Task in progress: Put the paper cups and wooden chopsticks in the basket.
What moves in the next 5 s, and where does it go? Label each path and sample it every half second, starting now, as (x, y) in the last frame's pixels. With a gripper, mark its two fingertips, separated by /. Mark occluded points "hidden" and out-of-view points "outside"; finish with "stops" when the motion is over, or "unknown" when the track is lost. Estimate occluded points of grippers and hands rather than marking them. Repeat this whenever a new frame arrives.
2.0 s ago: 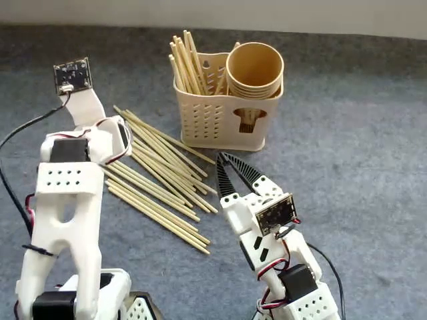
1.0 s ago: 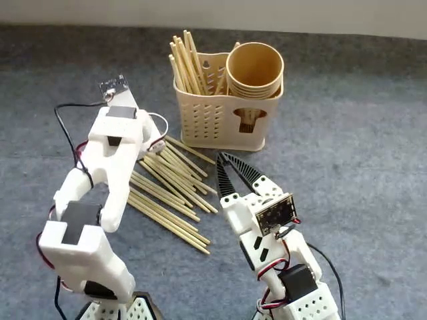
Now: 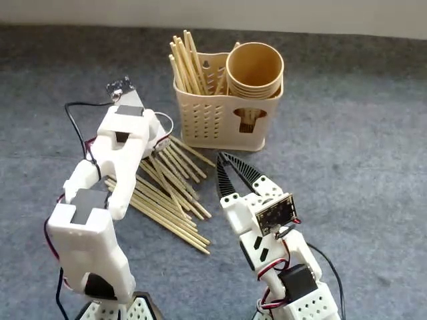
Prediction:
wooden chopstick: (152, 156) (144, 156) (140, 157) (137, 158) (130, 146) (117, 108) (112, 65) (125, 40) (157, 9) (168, 17) (173, 33)
wooden chopstick: (159, 171) (155, 175) (153, 180) (149, 183) (141, 169) (130, 131) (128, 91) (138, 63) (170, 34) (179, 41) (184, 56)
left gripper: (144, 153)/(149, 150) (140, 156)/(145, 153) (137, 159)/(143, 155) (136, 163)/(141, 159) (129, 152)/(135, 149) (114, 115)/(121, 111) (114, 75)/(121, 71) (126, 49)/(133, 43) (153, 8)/(160, 7) (161, 12)/(169, 11) (166, 26)/(172, 25)

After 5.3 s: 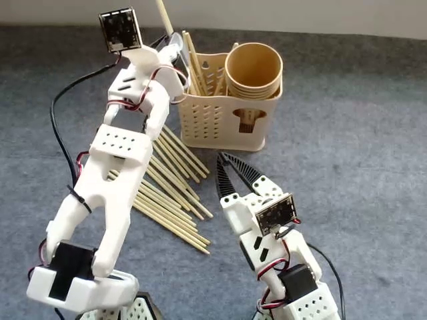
wooden chopstick: (176, 43) (177, 46) (200, 64) (223, 80) stops
wooden chopstick: (186, 66) (187, 69) (198, 78) (202, 85) (195, 84) stops
left gripper: (168, 35)/(175, 33) (168, 36)/(179, 35) (172, 50)/(185, 50) (163, 63)/(174, 63) (131, 101)/(141, 98) (112, 142)/(124, 136) (113, 150)/(126, 142) (112, 157)/(128, 147) (115, 159)/(130, 148) (118, 157)/(131, 147) (120, 155)/(131, 145)

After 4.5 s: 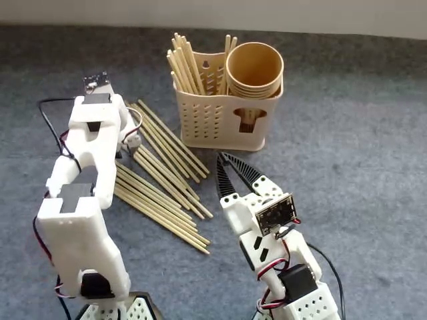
wooden chopstick: (151, 173) (150, 173) (135, 175) (135, 173) (134, 176) (134, 179) (132, 181) (141, 157) (158, 83) (153, 41) (155, 14)
wooden chopstick: (159, 221) (159, 221) (93, 228) stops
wooden chopstick: (147, 188) (147, 188) (131, 198) (133, 197) (135, 196) (137, 195) stops
wooden chopstick: (150, 196) (150, 196) (139, 208) stops
wooden chopstick: (150, 201) (150, 201) (139, 232) stops
wooden chopstick: (159, 211) (159, 211) (141, 243) stops
wooden chopstick: (156, 214) (156, 214) (125, 244) stops
wooden chopstick: (135, 175) (135, 175) (117, 188) (115, 188) (110, 190) (106, 193) stops
left gripper: (118, 157)/(131, 147) (120, 155)/(131, 145) (121, 148)/(128, 143) (121, 147)/(126, 144) (119, 145)/(125, 142) (118, 144)/(123, 141) (115, 141)/(121, 138) (128, 127)/(133, 124) (148, 69)/(154, 66) (140, 31)/(147, 29) (141, 4)/(149, 3)

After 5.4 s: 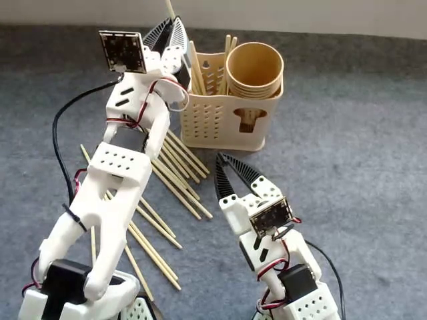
wooden chopstick: (182, 39) (195, 55) (208, 70) (216, 80) stops
wooden chopstick: (93, 228) (93, 228) (93, 228) (93, 228) (93, 228) (93, 228) (93, 228) (92, 227) (89, 223) (82, 203) (104, 153)
left gripper: (170, 18)/(178, 17) (161, 36)/(173, 35) (153, 53)/(168, 53) (125, 96)/(142, 95) (80, 167)/(95, 165) (84, 200)/(98, 199) (86, 206)/(97, 204) (87, 208)/(95, 207) (86, 205)/(91, 204) (79, 190)/(85, 189) (100, 144)/(106, 144)

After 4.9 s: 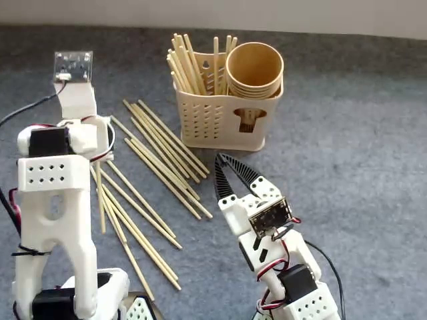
wooden chopstick: (99, 171) (124, 83) (153, 12) (181, 8) (191, 43) (204, 93) (215, 107) stops
left gripper: (95, 160)/(100, 159) (121, 82)/(127, 81) (147, 4)/(155, 3) (174, 0)/(182, 0) (185, 28)/(193, 28) (171, 42)/(182, 44) (108, 116)/(122, 114) (87, 168)/(101, 166) (97, 204)/(112, 202) (107, 213)/(121, 211) (108, 213)/(122, 211)

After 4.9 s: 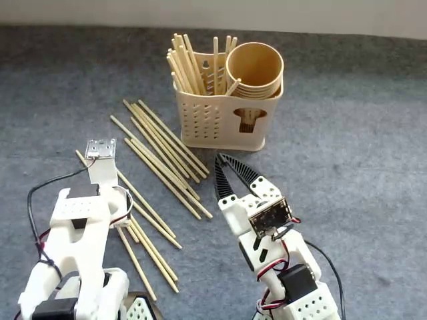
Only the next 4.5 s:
wooden chopstick: (126, 244) (126, 244) (126, 244) (126, 244) (126, 244) (126, 244) (130, 242) (135, 240) (137, 239) (130, 242)
left gripper: (109, 213)/(123, 211) (105, 214)/(119, 211) (103, 212)/(117, 209) (105, 212)/(118, 205) (104, 213)/(117, 204) (101, 217)/(115, 207) (103, 219)/(117, 208) (108, 219)/(122, 208) (111, 220)/(125, 209) (112, 218)/(124, 210)

